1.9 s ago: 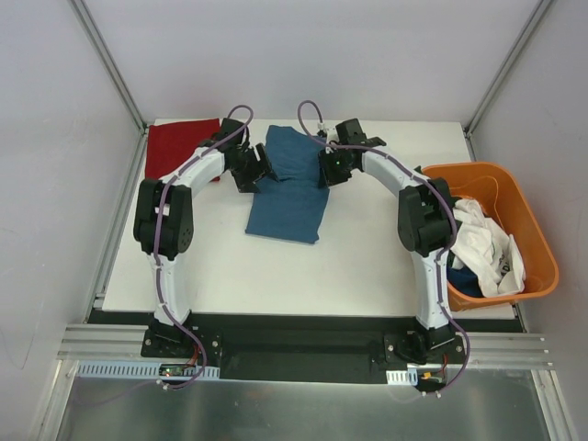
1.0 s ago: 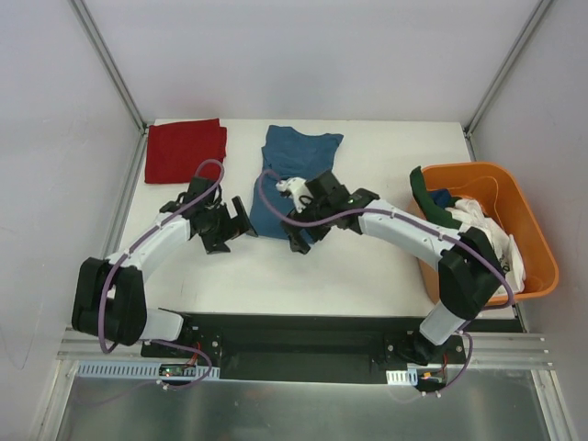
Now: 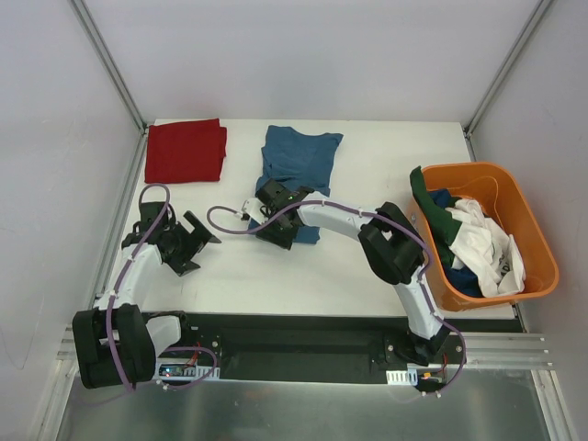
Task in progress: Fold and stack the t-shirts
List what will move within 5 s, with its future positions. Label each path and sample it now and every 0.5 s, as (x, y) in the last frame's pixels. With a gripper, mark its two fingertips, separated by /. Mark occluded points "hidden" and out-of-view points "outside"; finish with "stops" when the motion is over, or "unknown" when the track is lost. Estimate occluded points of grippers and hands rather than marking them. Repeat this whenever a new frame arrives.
blue t-shirt: (293, 184) (292, 210) (283, 251) (282, 245) (287, 235) (288, 232) (288, 232) (290, 232) (291, 234) (291, 242) (291, 241)
robot's left gripper: (199, 264)/(219, 240) (197, 259)/(217, 235) (194, 253)/(214, 229) (192, 249)/(213, 225) (194, 250)/(215, 226) (214, 247)/(236, 227) (243, 227)/(266, 211) (262, 220)/(284, 205) (263, 240)/(286, 225) (250, 236)/(276, 224) (242, 240)/(270, 231)
robot's right gripper: (283, 247)/(288, 231) (285, 253)/(285, 253) (265, 283)/(265, 283) (282, 229)/(282, 229) (296, 212)/(297, 212) (302, 197)/(316, 193) (304, 212)/(322, 208) (293, 221)/(313, 221) (292, 222)/(311, 222) (303, 213)/(323, 204) (352, 229)/(381, 217)

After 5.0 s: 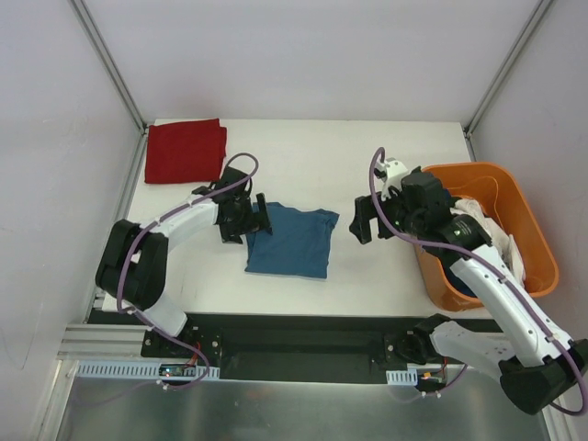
blue t-shirt: (291, 242) (290, 237) (283, 231) (248, 193) (217, 154) (205, 121) (208, 131) (198, 136) (183, 143) stops
robot's left gripper: (243, 240)/(271, 232) (250, 232)/(264, 228) (256, 220)/(258, 220) (218, 159)/(219, 159) (193, 123)/(194, 123) (193, 92)/(194, 92) (200, 106)/(201, 106) (179, 113)/(180, 112) (156, 128)/(186, 125) (161, 133)/(192, 125) (214, 191)/(246, 185)
robot's right gripper: (351, 227)/(380, 215) (363, 228)/(395, 217) (370, 234)/(402, 222) (373, 229)/(406, 218) (373, 226)/(405, 215) (371, 226)/(403, 215) (371, 227)/(402, 216) (370, 227)/(400, 216) (368, 217)/(399, 206) (374, 211)/(408, 206) (374, 229)/(407, 227)

